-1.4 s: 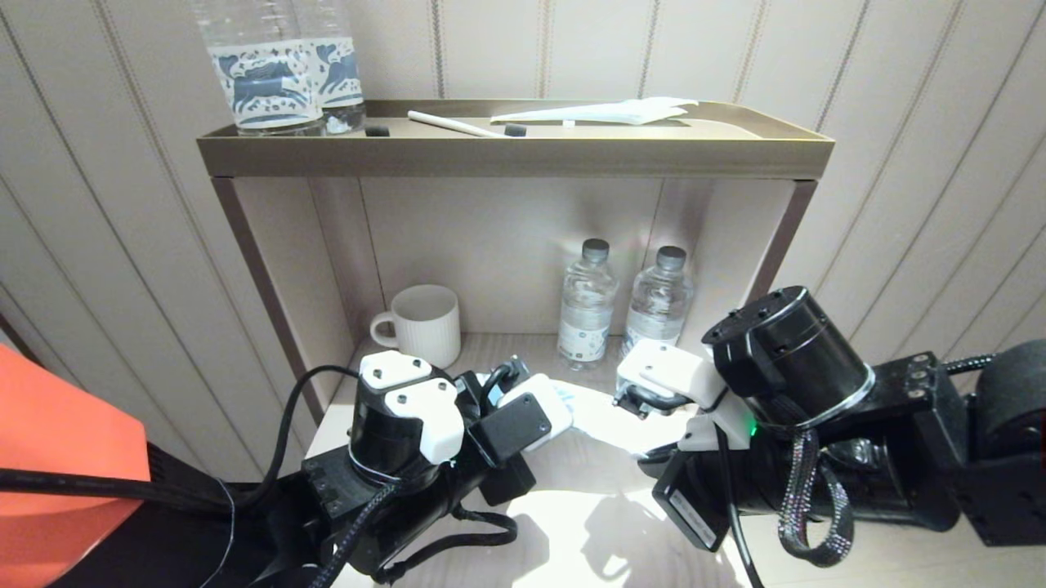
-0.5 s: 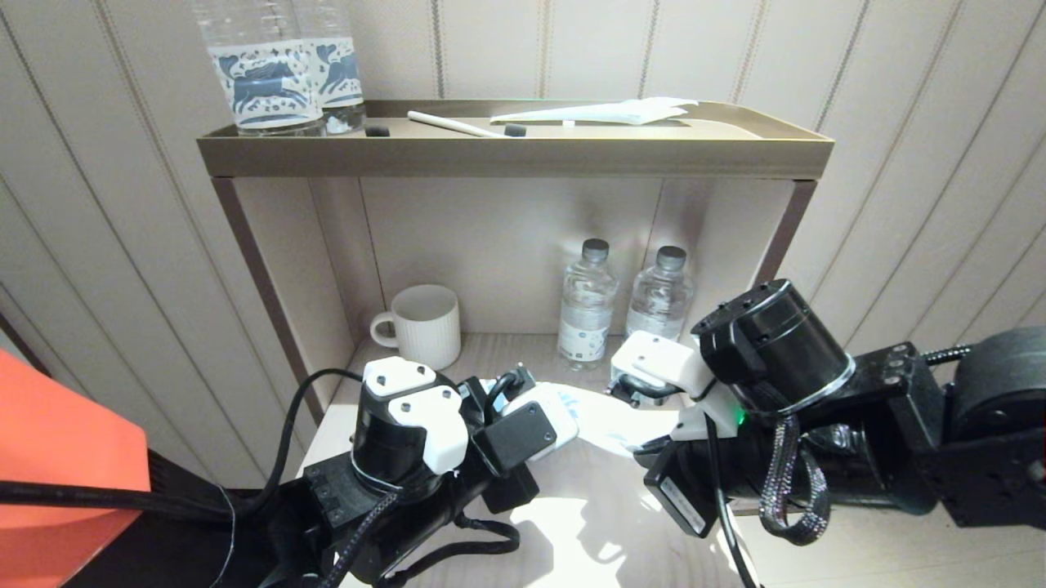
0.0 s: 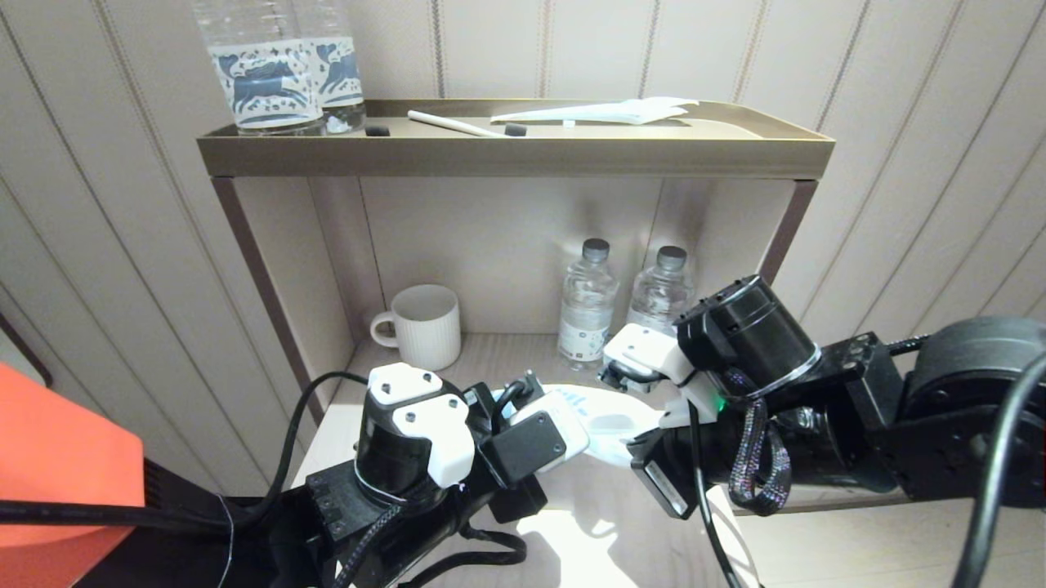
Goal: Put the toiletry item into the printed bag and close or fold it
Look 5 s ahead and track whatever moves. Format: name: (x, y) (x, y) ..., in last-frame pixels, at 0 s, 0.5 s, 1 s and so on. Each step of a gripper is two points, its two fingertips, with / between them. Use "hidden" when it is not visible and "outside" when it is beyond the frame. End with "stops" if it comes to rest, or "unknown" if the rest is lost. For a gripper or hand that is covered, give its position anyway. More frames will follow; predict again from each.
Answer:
white zip bag with blue horse print: (618, 434) (619, 430) (620, 425) (624, 428) (633, 437) (640, 440) (650, 476) (623, 516) (611, 514) (637, 492) (649, 489)
robot's left gripper: (543, 416)/(545, 418) (551, 421)/(552, 423) (553, 426)/(554, 428) (555, 427)/(556, 430) (552, 423)/(553, 425) (562, 417)/(563, 419) (563, 456)/(565, 458) (566, 438)/(567, 441) (527, 471)/(527, 473) (566, 427)/(567, 429) (568, 433)/(568, 435)
robot's right gripper: (632, 449)/(634, 447) (599, 436)/(601, 434) (583, 445)/(608, 421) (582, 440)/(634, 390) (596, 422)/(663, 358) (584, 446)/(647, 372) (587, 443)/(645, 368) (598, 428)/(653, 356) (586, 445)/(631, 372) (576, 448)/(619, 379) (543, 419)/(589, 358)

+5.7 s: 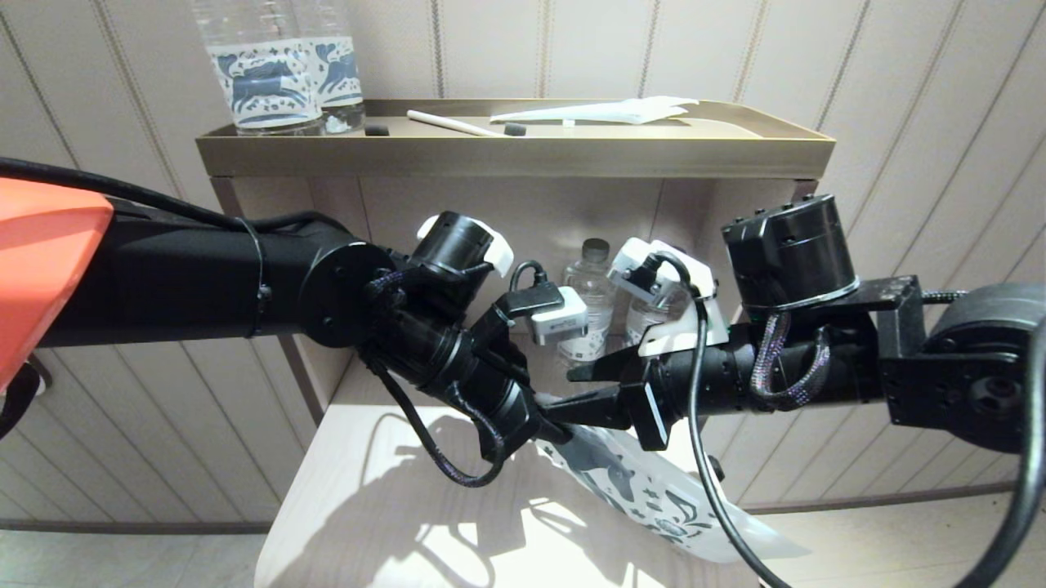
white zip bag with blue horse print: (652, 492) (654, 495) (659, 490) (666, 491) (667, 499) (664, 501) (661, 501) (659, 501) (660, 498) (667, 472) (665, 471)
robot's left gripper: (568, 434)/(568, 436) (564, 438)/(565, 441) (565, 447)/(566, 449) (565, 450)/(566, 453) (567, 450)/(568, 452) (568, 448)/(569, 451) (568, 450)/(569, 452) (568, 449)/(569, 451) (570, 451)/(571, 453) (569, 450)/(570, 452) (567, 464)/(567, 467)
robot's right gripper: (545, 412)/(569, 377) (548, 407)/(549, 405) (547, 408)/(548, 407) (540, 425)/(555, 398) (525, 428)/(554, 380) (524, 426)/(558, 374) (529, 420)/(565, 368) (529, 425)/(565, 371) (530, 429)/(564, 373) (550, 402)/(556, 391) (547, 406)/(548, 403)

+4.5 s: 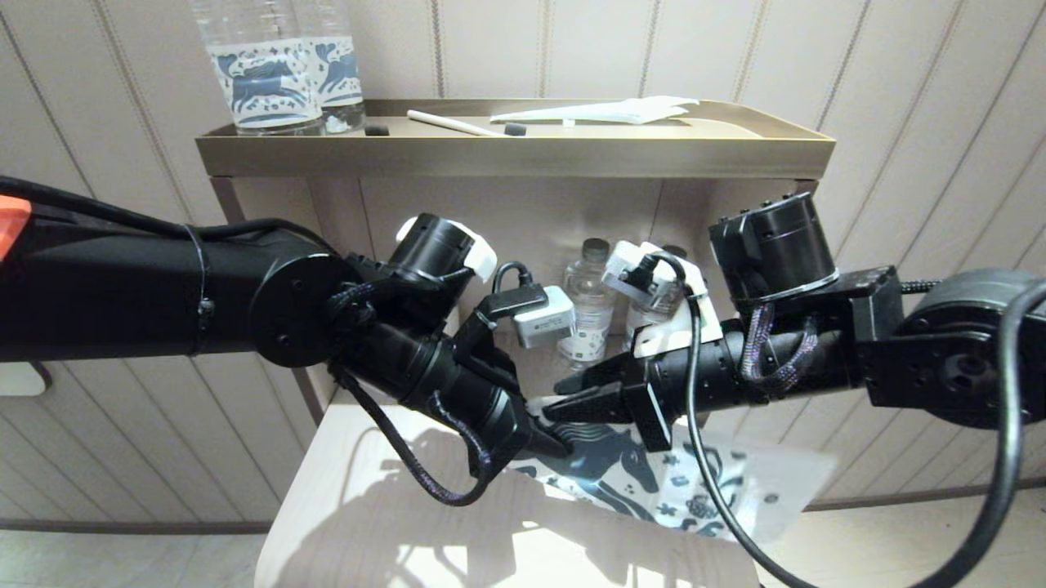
robot's left gripper: (569, 450)/(570, 452) (566, 464)/(567, 466) (572, 452)/(573, 455) (568, 447)/(568, 450) (564, 450)/(565, 452) (562, 438)/(568, 457) (556, 421)/(582, 482) (573, 395)/(621, 459) (562, 406)/(613, 484) (561, 394)/(615, 477) (566, 382)/(623, 461)
robot's right gripper: (548, 408)/(558, 389) (547, 404)/(548, 402) (558, 415)/(559, 413) (574, 429)/(575, 426) (578, 428)/(578, 425) (578, 426)/(579, 424) (580, 416)/(581, 413) (581, 409)/(581, 406) (586, 400)/(587, 398) stops

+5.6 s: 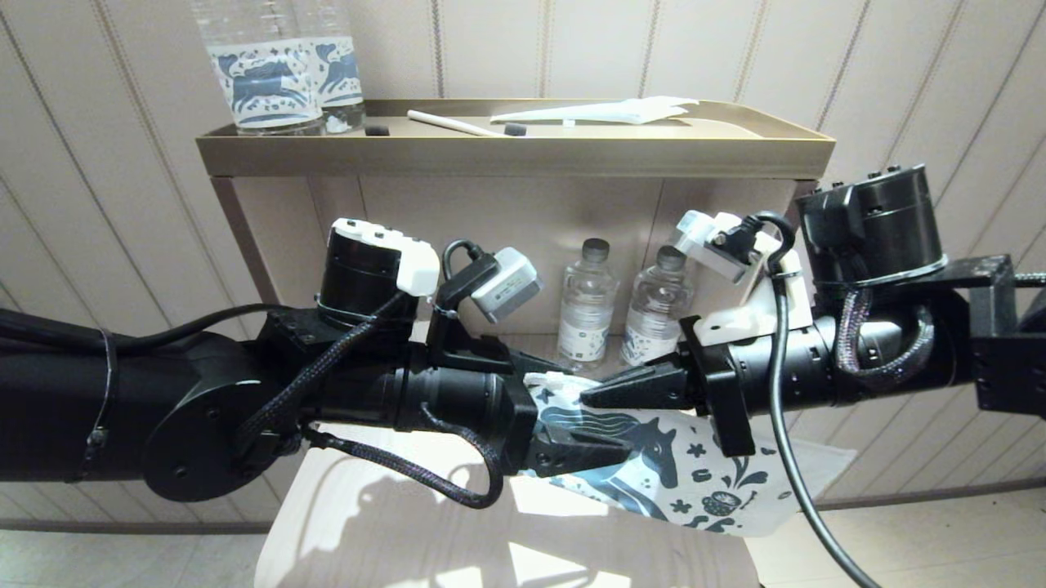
white zip bag with blue horse print: (678, 459) (681, 456) (677, 431) (680, 446) (686, 454) (684, 481) (685, 501) stops
robot's left gripper: (570, 375)/(631, 450) (576, 383)/(624, 442) (603, 414)/(604, 416) (603, 415)/(604, 417) (613, 429)/(614, 430) (620, 463)/(621, 465) (607, 462)/(608, 464) stops
robot's right gripper: (585, 397)/(585, 395) (589, 395)/(589, 392) (589, 396)/(590, 394) (586, 410)/(589, 390) (579, 417)/(588, 366) (565, 382)/(579, 316) (557, 433)/(576, 338) (563, 422)/(578, 319) (590, 445)/(582, 326) (564, 465)/(557, 343) (556, 474)/(549, 352)

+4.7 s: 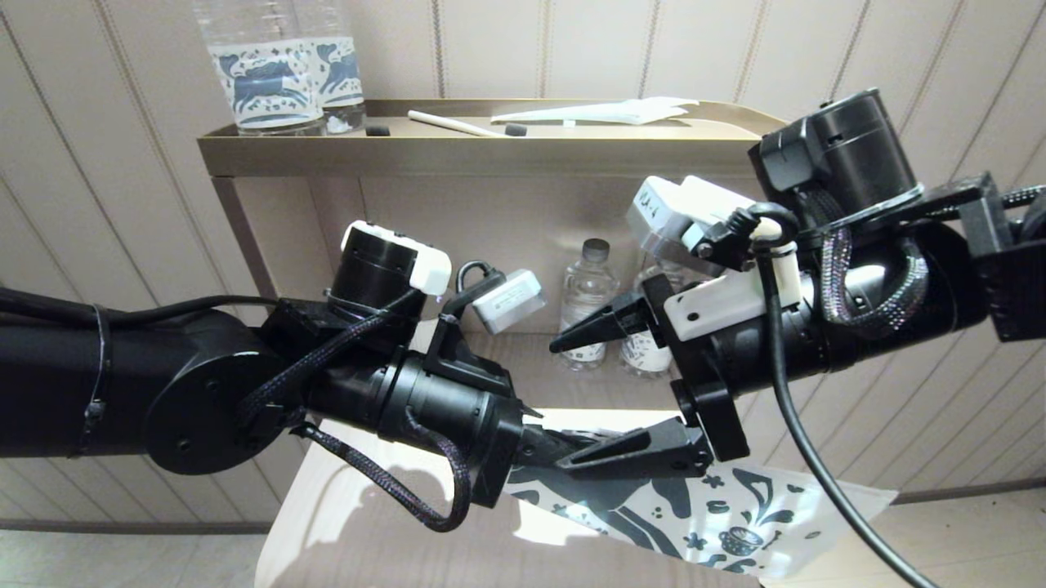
robot's right gripper: (561, 469)/(553, 346) (554, 476)/(546, 354) (550, 486)/(537, 362) (549, 485)/(535, 370) (541, 425)/(540, 412) (550, 426)/(549, 419) (607, 438)/(605, 431) (738, 466)/(736, 458) (832, 498)/(830, 490) (870, 515)/(869, 507) (874, 509)/(872, 494)

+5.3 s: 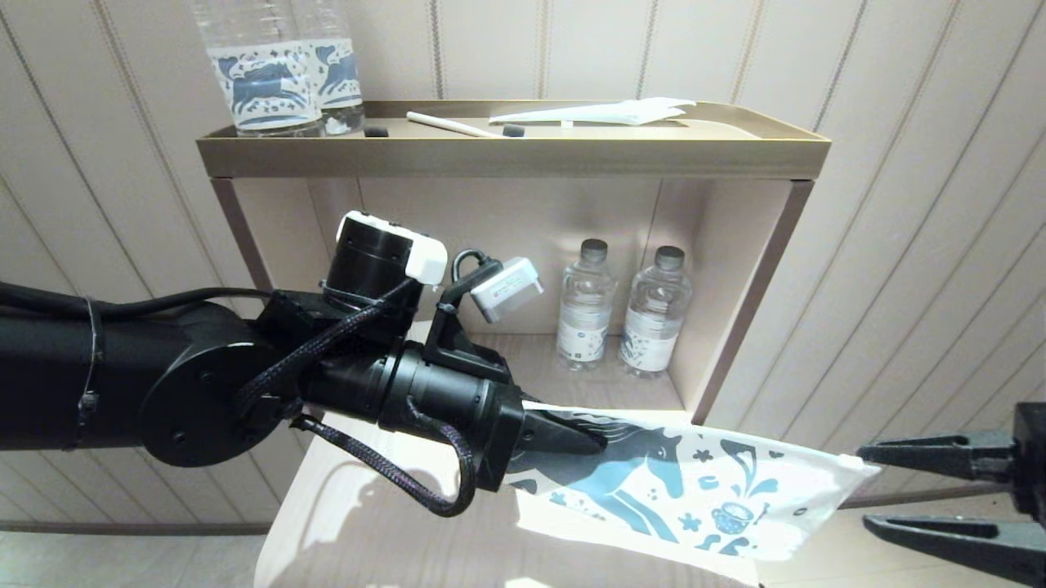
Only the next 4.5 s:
white zip bag with blue horse print: (682, 482) (635, 457) (588, 433) (580, 461) (569, 467) stops
robot's left gripper: (602, 442)/(603, 444) (568, 412)/(569, 413) (543, 418)/(544, 419) (522, 423)/(541, 435) (481, 408)/(524, 437) (337, 413)/(340, 415) outside outside outside outside
robot's right gripper: (863, 515)/(855, 450) (903, 489)/(890, 396) (923, 510)/(906, 399) (934, 531)/(911, 405) (959, 557)/(927, 415) (954, 454)/(954, 427) outside outside outside outside

